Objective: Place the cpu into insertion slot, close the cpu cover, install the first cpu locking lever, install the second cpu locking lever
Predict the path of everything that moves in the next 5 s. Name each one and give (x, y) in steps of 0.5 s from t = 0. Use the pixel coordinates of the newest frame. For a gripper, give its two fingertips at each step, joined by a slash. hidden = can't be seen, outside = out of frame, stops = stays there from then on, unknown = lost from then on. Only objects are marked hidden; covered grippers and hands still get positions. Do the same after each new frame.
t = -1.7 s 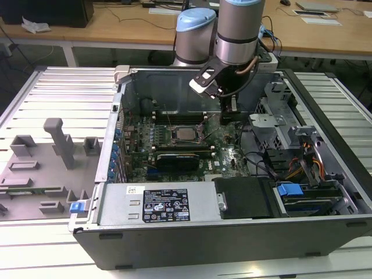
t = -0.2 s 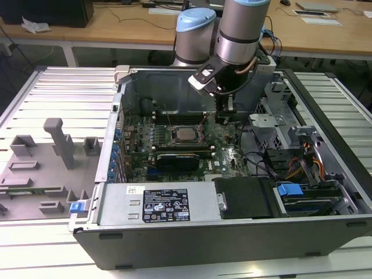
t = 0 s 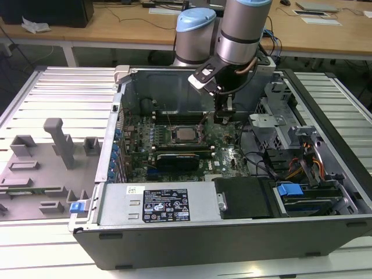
metal CPU socket cover: (204, 125) (203, 125) (202, 124) (201, 124) (200, 124) (199, 124) (194, 128) (187, 133) stops
gripper: (217, 122)/(217, 122) (213, 122)/(213, 122) (213, 122)/(213, 122) (211, 122)/(211, 122) (208, 122)/(208, 122) (207, 122)/(207, 122) (206, 122)/(206, 122) (204, 122)/(204, 122) (202, 123)/(202, 122) (200, 123)/(200, 123) (193, 124)/(193, 124)

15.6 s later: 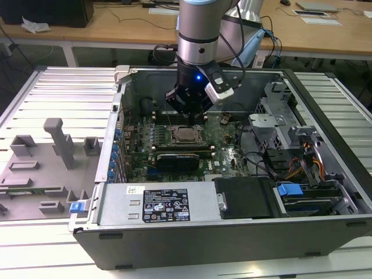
gripper: (190, 124)/(190, 124) (190, 124)/(190, 124) (189, 124)/(189, 124) (187, 124)/(187, 124) (186, 124)/(186, 124) (184, 124)/(184, 124) (182, 124)/(182, 124) (179, 124)/(179, 124) (175, 124)/(175, 124) (172, 124)/(171, 124) (167, 124)/(167, 124)

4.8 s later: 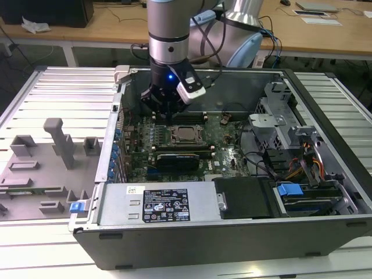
thin metal CPU locking lever: (168, 116) (168, 116) (168, 116) (168, 116) (168, 116) (168, 116) (169, 116) (176, 118) (183, 120) stops
gripper: (169, 124)/(169, 124) (164, 124)/(164, 124) (164, 123)/(163, 123) (163, 119)/(163, 119) (161, 115)/(161, 115) (159, 111)/(159, 111) (164, 111)/(163, 111) (170, 111)/(170, 111) (180, 111)/(180, 112) (182, 112)/(182, 113) (184, 113)/(184, 113)

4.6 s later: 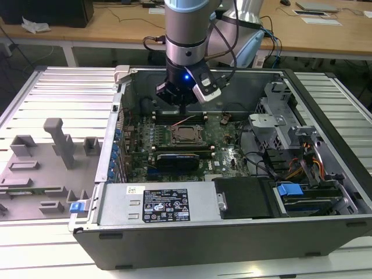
gripper: (182, 113)/(182, 113) (185, 113)/(184, 113) (187, 113)/(187, 113) (188, 113)/(188, 113) (191, 114)/(190, 114) (190, 115)/(190, 115) (189, 116)/(189, 116) stops

